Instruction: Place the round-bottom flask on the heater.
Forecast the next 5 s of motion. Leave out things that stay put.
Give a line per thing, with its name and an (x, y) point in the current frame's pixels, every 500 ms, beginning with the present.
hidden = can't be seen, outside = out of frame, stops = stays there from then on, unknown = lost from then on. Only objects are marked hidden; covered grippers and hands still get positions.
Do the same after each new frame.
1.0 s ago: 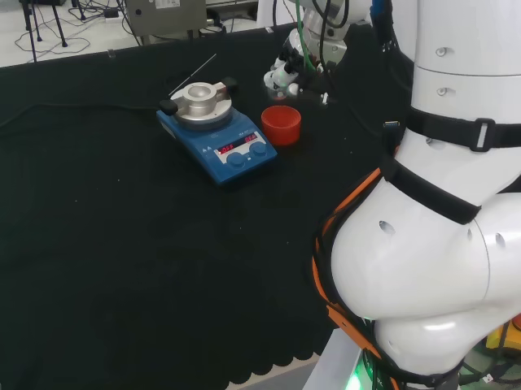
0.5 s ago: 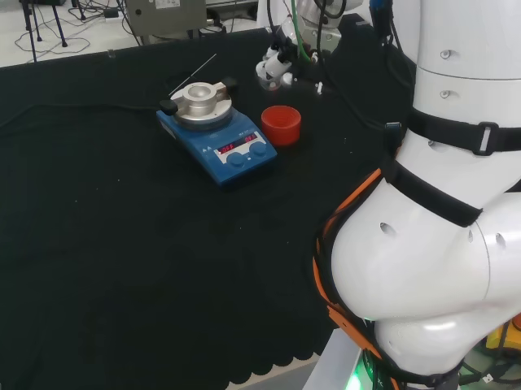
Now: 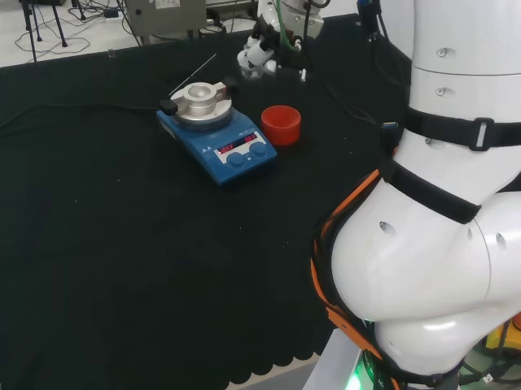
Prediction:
clear round-bottom glass flask: (252, 68) (225, 70) (217, 74) (209, 79) (202, 83) (201, 86) (200, 89) stops
robot's hand: (244, 57) (214, 56) (199, 61) (194, 66) (192, 69) (191, 74) (188, 79) (187, 77) (184, 70) (186, 66) (195, 66)

